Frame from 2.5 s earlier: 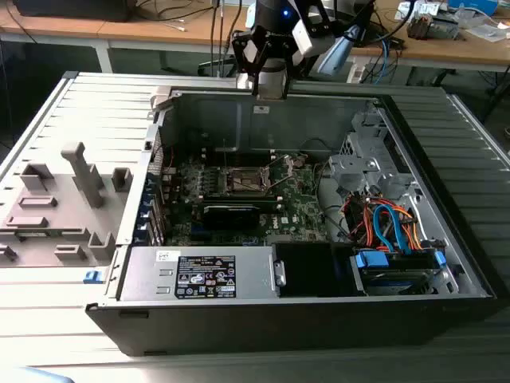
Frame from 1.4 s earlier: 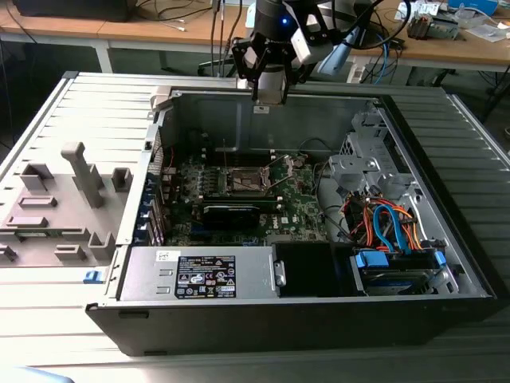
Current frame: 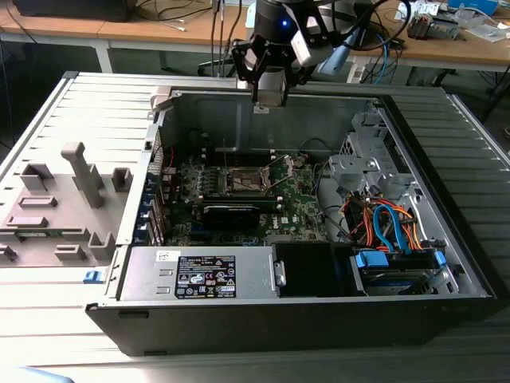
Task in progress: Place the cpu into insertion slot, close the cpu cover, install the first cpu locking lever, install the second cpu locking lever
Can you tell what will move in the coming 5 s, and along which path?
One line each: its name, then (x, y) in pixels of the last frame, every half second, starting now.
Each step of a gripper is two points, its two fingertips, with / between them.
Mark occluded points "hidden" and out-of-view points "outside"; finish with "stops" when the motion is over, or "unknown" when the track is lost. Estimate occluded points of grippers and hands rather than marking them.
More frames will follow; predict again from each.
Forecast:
silver CPU chip: (269, 99) (269, 100) (269, 100) (269, 104) (269, 109) (269, 112) (269, 114) (269, 116) stops
gripper: (281, 102)/(256, 100) (281, 103)/(256, 101) (281, 104)/(256, 102) (281, 109)/(256, 107) (281, 111)/(256, 110) (281, 114)/(256, 112) (281, 116)/(256, 115) (281, 119)/(256, 117) stops

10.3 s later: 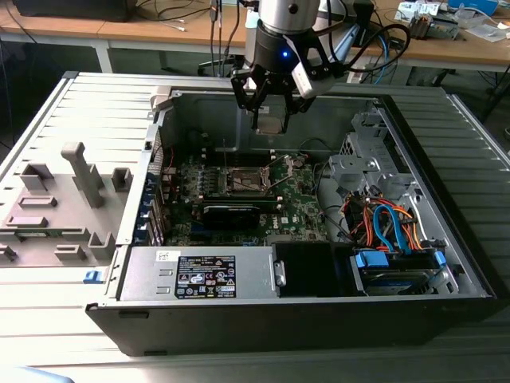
silver CPU chip: (269, 125) (269, 126) (269, 127) (269, 127) (269, 128) (269, 129) (269, 132) (269, 134) stops
gripper: (282, 128)/(257, 127) (282, 129)/(257, 128) (282, 130)/(257, 129) (282, 131)/(257, 129) (282, 131)/(257, 130) (282, 132)/(257, 130) (282, 135)/(256, 134) (282, 137)/(256, 136) (282, 138)/(256, 136) stops

